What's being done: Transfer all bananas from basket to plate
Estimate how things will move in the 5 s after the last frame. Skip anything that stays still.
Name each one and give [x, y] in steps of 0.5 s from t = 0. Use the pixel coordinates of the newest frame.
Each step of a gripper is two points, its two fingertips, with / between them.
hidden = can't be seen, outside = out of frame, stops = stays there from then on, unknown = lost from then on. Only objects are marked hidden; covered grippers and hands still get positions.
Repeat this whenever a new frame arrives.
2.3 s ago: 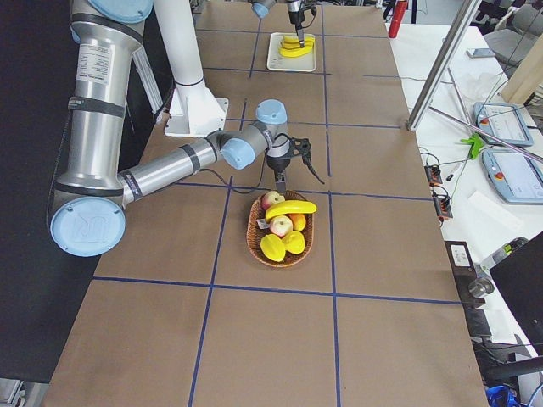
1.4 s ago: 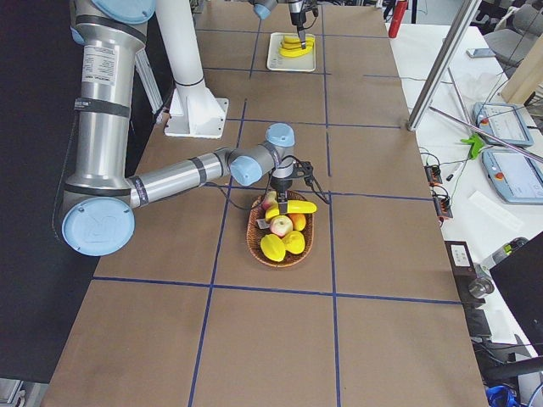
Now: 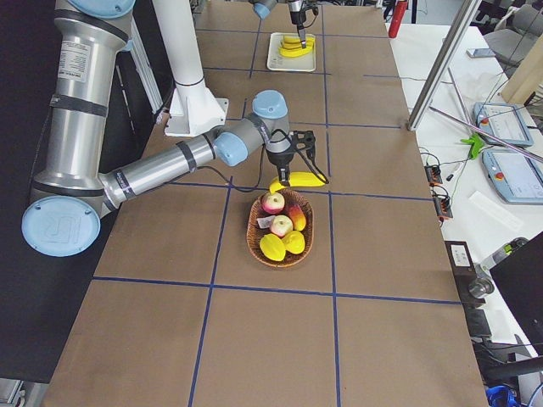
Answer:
yellow banana: [297, 180] [302, 139] [306, 98] [297, 92] [287, 86] [287, 85] [287, 84] [287, 83] [288, 83] [297, 77] [304, 71]
robot's left gripper: [303, 43]/[305, 49] [305, 48]/[308, 52] [307, 56]/[313, 55] [296, 65]/[302, 59] [290, 73]/[295, 68] [292, 79]/[297, 75] [290, 87]/[295, 84] [290, 90]/[293, 88] [292, 89]/[294, 87] [301, 86]/[304, 85] [309, 70]/[311, 71]
robot's right gripper: [287, 170]/[288, 179] [299, 125]/[299, 135] [295, 92]/[293, 102] [280, 83]/[279, 92] [275, 80]/[274, 89] [274, 79]/[273, 88] [274, 79]/[273, 87] [274, 79]/[273, 88] [274, 73]/[273, 90] [272, 64]/[271, 87] [282, 74]/[280, 97]

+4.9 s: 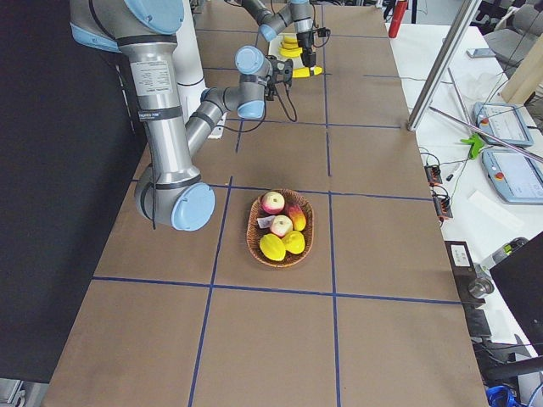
yellow banana: [305, 72] [300, 67] [295, 62] stops
robot's left gripper: [310, 76]/[312, 77] [302, 57]/[304, 60] [299, 53]/[300, 57] [301, 47]/[304, 54] [310, 22]/[310, 28] outside/[310, 3] outside outside stops
robot's right gripper: [276, 70]/[274, 93] [295, 90]/[293, 112] [303, 114]/[304, 135] [308, 139]/[312, 159] [308, 191]/[317, 214] [296, 240]/[303, 269] [303, 250]/[310, 280] [305, 254]/[312, 284] [303, 262]/[308, 293] [299, 270]/[303, 302] [308, 265]/[308, 296]

